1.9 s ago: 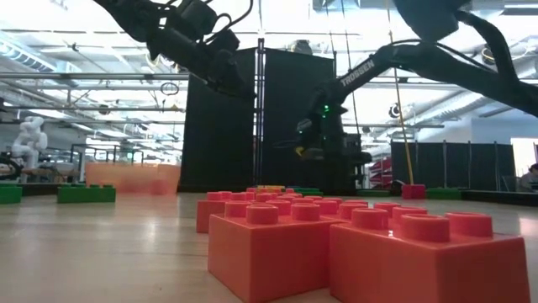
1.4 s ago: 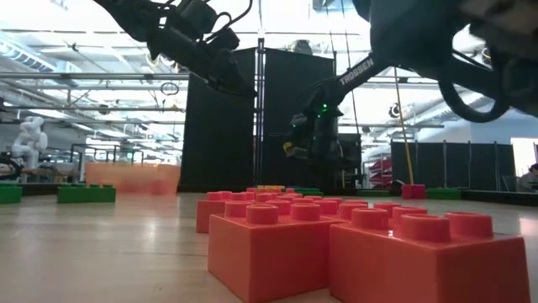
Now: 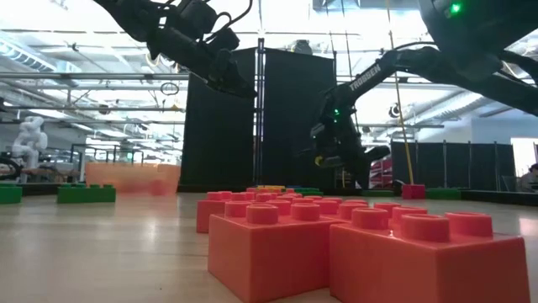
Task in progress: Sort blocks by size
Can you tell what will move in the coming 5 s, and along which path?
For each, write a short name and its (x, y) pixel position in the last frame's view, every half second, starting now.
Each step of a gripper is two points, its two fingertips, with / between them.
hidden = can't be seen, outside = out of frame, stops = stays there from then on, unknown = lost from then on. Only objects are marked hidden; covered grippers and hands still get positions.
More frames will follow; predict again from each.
flat green building plate: (372, 193) (355, 193) (331, 194) (331, 194) (331, 194) (331, 194) (326, 187) (314, 172) (292, 137) (269, 110) (249, 93)
robot's left gripper: (254, 97)/(256, 95) (254, 97)/(256, 95) (254, 97)/(256, 96) (250, 102)/(252, 101) (232, 108)/(234, 107) (218, 99)/(219, 96) (217, 99)/(219, 97) (215, 102)/(216, 100) (206, 100)/(205, 99) (223, 90)/(218, 93) (238, 88)/(231, 94)
robot's right gripper: (369, 189)/(369, 189) (345, 192)/(345, 192) (326, 173)/(327, 173) (326, 172)/(325, 172) (328, 176)/(323, 177) (336, 197)/(331, 194) (332, 197)/(328, 195) (325, 195)/(324, 194) (302, 142)/(301, 145) (275, 118)/(273, 124) (257, 99)/(255, 106)

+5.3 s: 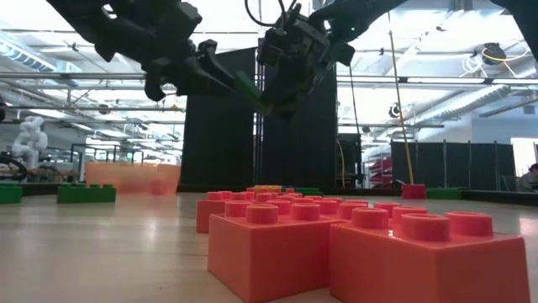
flat green building plate: (252, 93) (252, 93) (251, 93) (246, 87) (232, 77) hidden hidden hidden hidden hidden hidden
robot's left gripper: (238, 85)/(231, 92) (248, 81)/(238, 90) (251, 77)/(241, 87) (248, 80)/(245, 83) (229, 66)/(228, 68) (121, 49)/(117, 45) outside outside outside outside outside
robot's right gripper: (262, 101)/(259, 109) (260, 100)/(257, 108) (263, 100)/(260, 109) (263, 99)/(261, 108) (266, 103)/(265, 118) (246, 129)/(250, 138) (245, 131)/(249, 140) (243, 126)/(245, 136) (239, 114)/(239, 126) (227, 98)/(224, 109) (227, 95)/(224, 107)

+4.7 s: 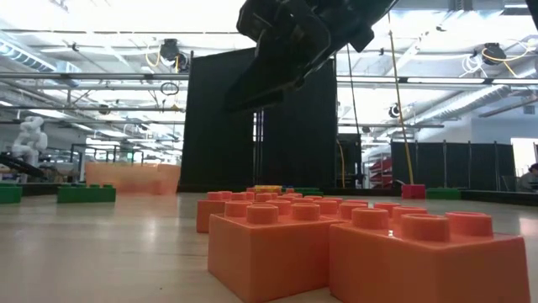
long green brick: (87, 194) (87, 194) (87, 194) (87, 194) (87, 194) (87, 194) (91, 195) (96, 195) (107, 190) (122, 182) (138, 174)
robot's left gripper: outside outside (77, 12)/outside (103, 78)/(101, 72) (102, 133)/(106, 135) (86, 165)/(93, 169) (94, 181)/(102, 183) (102, 184)/(109, 183) (95, 201)/(100, 206) (106, 200)/(106, 203) (149, 173)/(147, 179)
robot's right gripper: (228, 98)/(224, 109) (223, 91)/(222, 105) (229, 117)/(232, 122) (235, 121)/(240, 124) (293, 149)/(291, 149) (285, 148)/(280, 151) (264, 142)/(262, 143) (259, 139)/(258, 139) (259, 138)/(259, 140) (227, 142)/(231, 150) (216, 135)/(223, 147)

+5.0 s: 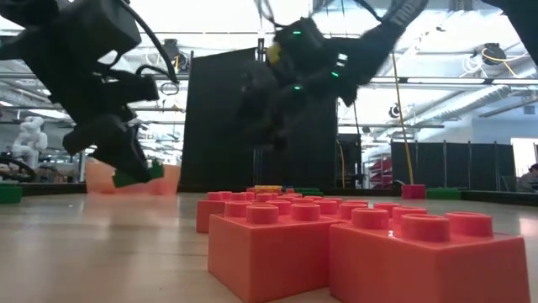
long green brick: (138, 174) (186, 135) (192, 131) (199, 127) (208, 127) (221, 132) (249, 129) (347, 100) (416, 90) hidden hidden
robot's left gripper: (149, 173)/(147, 179) (196, 133)/(194, 139) (202, 129)/(201, 136) (206, 125)/(206, 132) (211, 118)/(211, 124) (207, 122)/(207, 131) (190, 121)/(190, 131) (192, 114)/(192, 124) (193, 116)/(194, 125) (199, 110)/(201, 119) (209, 101)/(211, 108)
robot's right gripper: (216, 135)/(223, 147) (226, 116)/(230, 133) (211, 111)/(218, 127) (206, 109)/(215, 123) (205, 109)/(211, 119) (206, 112)/(211, 120) (247, 122)/(252, 128) (345, 86)/(347, 93) (497, 49)/(492, 61) outside outside

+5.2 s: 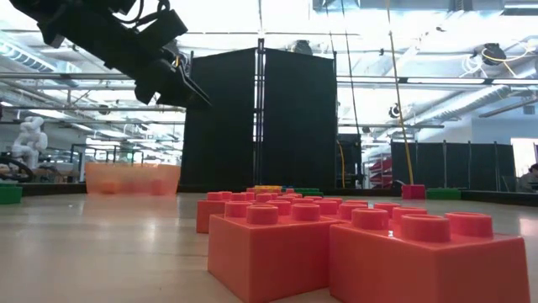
robot's left gripper: (209, 101)/(211, 108) (211, 99)/(214, 103) (212, 96)/(215, 100) (211, 97)/(215, 100) (206, 104)/(208, 107) (200, 116)/(202, 117) (133, 143)/(123, 143) (41, 149)/(2, 145) (37, 163)/outside (30, 178)/outside (17, 189)/outside
robot's right gripper: outside outside outside outside outside outside (470, 102)/(467, 99) (424, 83)/(424, 84) (421, 81)/(421, 82) stops

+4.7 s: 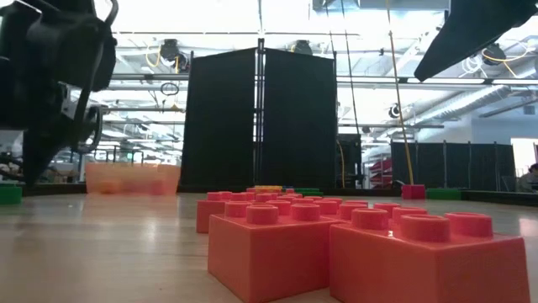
long green brick: (5, 194) (5, 194) (26, 185) (101, 139) (160, 92) (198, 89) (230, 102) (248, 101) (249, 104) (258, 112) (323, 116)
robot's left gripper: (26, 183)/outside (7, 194)/outside (27, 191)/(8, 197) (104, 142)/(92, 141) (177, 100)/(164, 94) (211, 98)/(196, 87) (248, 112)/(234, 101) (262, 104)/(249, 92) (265, 105)/(252, 93) (271, 103)/(254, 84) (263, 132)/(248, 118)
robot's right gripper: (418, 78)/(419, 80) (418, 77)/(419, 80) (408, 70)/(409, 75) (389, 76)/(392, 82) (343, 104)/(346, 110) (303, 60)/(290, 56) (285, 64)/(271, 60) (262, 89)/(248, 81) (267, 93)/(254, 89) (269, 96)/(260, 93) (325, 113)/(314, 111)

